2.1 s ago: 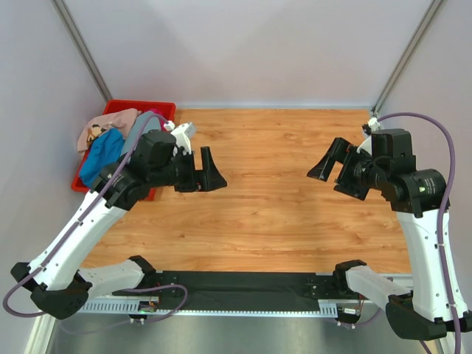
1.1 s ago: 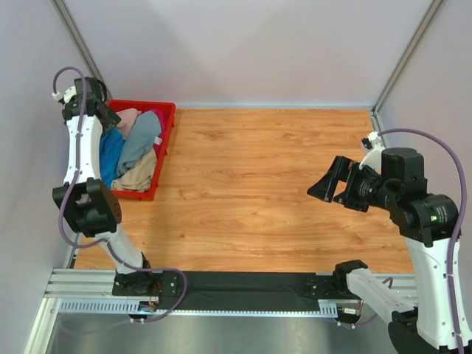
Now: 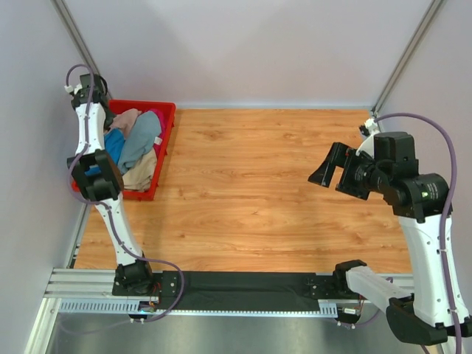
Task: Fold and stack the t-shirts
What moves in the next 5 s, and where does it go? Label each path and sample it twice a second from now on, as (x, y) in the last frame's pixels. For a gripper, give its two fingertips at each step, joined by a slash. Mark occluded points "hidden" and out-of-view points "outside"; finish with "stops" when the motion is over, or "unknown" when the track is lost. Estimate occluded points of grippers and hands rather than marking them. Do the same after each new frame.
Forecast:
pink printed t-shirt: (108, 128) (185, 173) (262, 217) (278, 229) (276, 223) (268, 187) (272, 212) (269, 212) (256, 197) (243, 198) (243, 189)
robot's left gripper: (106, 127)/(106, 127) (152, 34)/(152, 34) (230, 198)/(233, 197) (228, 204)/(244, 203) (256, 211)/(256, 211) (231, 174)/(231, 174) (217, 228)/(231, 227) (220, 207)/(235, 208) (230, 167)/(230, 167) (214, 191)/(214, 191) (214, 187)/(214, 187)
robot's right gripper: (310, 179)/(335, 187) (309, 175)/(333, 185) (311, 185)/(335, 198) (305, 196)/(323, 205) (301, 203)/(301, 203) (297, 164)/(297, 164) (315, 236)/(315, 236) (320, 229)/(320, 229) (314, 195)/(322, 198) (278, 233)/(291, 240) (280, 227)/(280, 227)

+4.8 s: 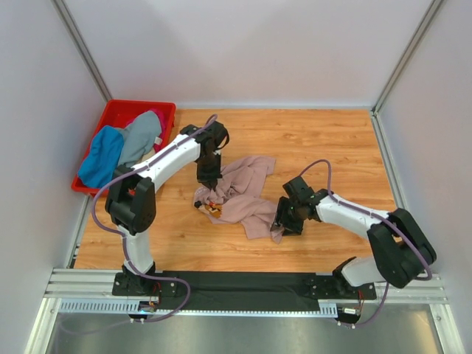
pink printed t-shirt: (243, 198) (245, 170) (242, 170) (249, 188) (248, 210) (259, 219) (265, 220) stops
robot's left gripper: (214, 190)/(214, 190) (207, 142)/(207, 142) (193, 147)/(193, 147) (219, 153)/(219, 153) (216, 194)/(216, 194) (231, 213)/(239, 213) (196, 220)/(207, 218) (210, 222)/(217, 220) (213, 211)/(213, 211) (203, 224)/(211, 222) (184, 235)/(192, 230)
robot's right gripper: (271, 230)/(282, 234) (307, 172)/(307, 172) (337, 162)/(337, 162) (330, 161)/(330, 161) (322, 213)/(322, 213) (338, 206)/(344, 210) (273, 183)/(286, 187) (237, 197)/(250, 198) (243, 202)/(243, 202) (289, 210)/(290, 210) (235, 238)/(242, 235)

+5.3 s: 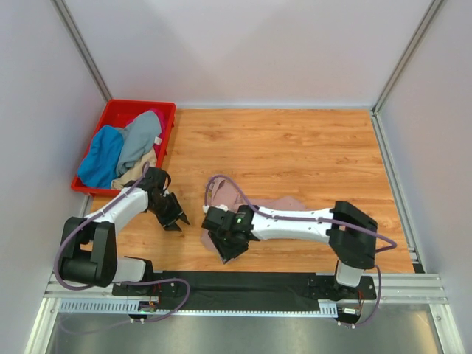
pink printed t-shirt: (265, 220) (265, 220) (269, 214) (270, 210) (268, 210) (266, 210) (265, 209) (264, 210) (262, 211) stops
robot's left gripper: (181, 229)/(188, 224) (181, 225)/(188, 220) (182, 224)/(189, 219) (201, 217)/(209, 214) (189, 192)/(199, 187) (185, 209)/(195, 204) (182, 232)/(193, 227) (190, 232)/(197, 229) (195, 167)/(195, 167) (178, 234)/(178, 234) (179, 233)/(179, 233)
robot's right gripper: (224, 261)/(233, 256) (216, 260)/(223, 256) (233, 213)/(233, 213) (251, 173)/(251, 173) (219, 184)/(219, 184) (249, 172)/(262, 174) (258, 194)/(271, 195) (258, 190)/(266, 191) (291, 140)/(291, 140) (284, 230)/(294, 230) (266, 175)/(277, 177)

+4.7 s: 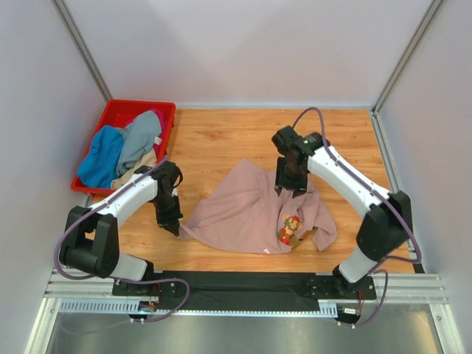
pink printed t-shirt: (260, 212) (260, 212) (260, 212) (260, 212) (260, 212) (260, 212) (260, 212) (268, 167) (280, 177) (290, 225) (291, 199)
robot's left gripper: (178, 234)/(178, 234) (179, 233)/(179, 233) (179, 233)/(179, 233) (179, 233)/(179, 233) (179, 233)/(179, 233) (179, 231)/(179, 231) (179, 231)/(179, 231) (171, 181)/(171, 181) (143, 165)/(143, 165) (153, 169)/(153, 169) (155, 137)/(155, 137)
robot's right gripper: (280, 195)/(292, 197) (268, 172)/(278, 173) (289, 165)/(299, 167) (291, 168)/(301, 170) (289, 164)/(295, 164) (289, 164)/(295, 165) (292, 168)/(296, 168) (319, 126)/(319, 126) (408, 128)/(408, 128) (447, 154)/(447, 154) (433, 73)/(433, 73)

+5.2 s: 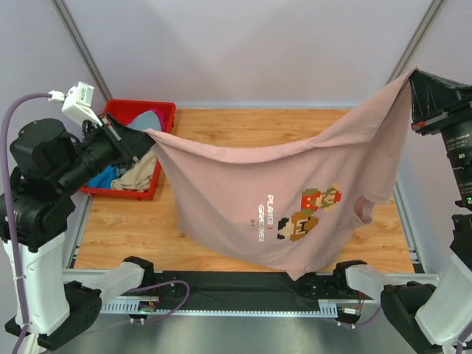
pink printed t-shirt: (291, 188) (310, 215) (292, 214) (270, 194) (262, 169) (258, 160) (258, 167) (258, 165) (258, 159) (258, 154) (257, 154)
robot's left gripper: (157, 135)/(157, 135) (130, 177)/(130, 177) (150, 146)/(150, 146) (190, 133)/(190, 133) (185, 118)/(185, 118) (181, 122)/(181, 122) (178, 148)/(178, 148) (183, 141)/(183, 141) (178, 109)/(178, 109) (184, 110)/(184, 110) (181, 106)/(181, 106)
robot's right gripper: (419, 70)/(419, 70) outside (459, 72)/(459, 72) (333, 78)/(333, 78) (322, 78)/(322, 78) (332, 90)/(332, 90) (329, 122)/(329, 122) (344, 112)/(344, 112) (338, 75)/(338, 75) (324, 80)/(324, 80) (321, 77)/(321, 77)

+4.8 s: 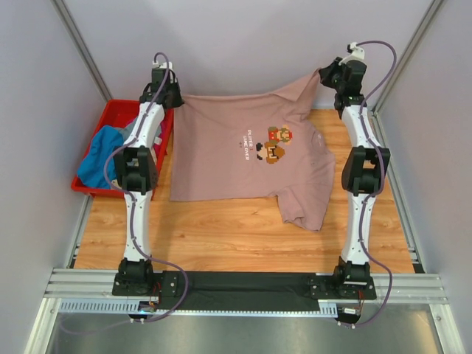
pink printed t-shirt: (257, 150) (257, 158) (258, 165) (258, 168) (258, 169) (258, 169) (258, 169) (263, 177) (269, 186) stops
robot's left gripper: (180, 101)/(180, 101) (182, 126)/(182, 126) (176, 135)/(176, 135) (180, 148)/(180, 148) (171, 151)/(175, 152) (175, 146)/(186, 146) (188, 172)/(198, 170) (193, 188)/(203, 186) (193, 167)/(204, 164) (181, 153)/(189, 150) (179, 150)/(188, 149)
robot's right gripper: (323, 71)/(323, 71) (318, 103)/(318, 103) (325, 109)/(325, 109) (322, 138)/(322, 138) (324, 140)/(324, 140) (325, 151)/(336, 157) (325, 183)/(332, 187) (341, 199)/(341, 199) (350, 177)/(359, 183) (330, 133)/(339, 137) (315, 126)/(324, 127)

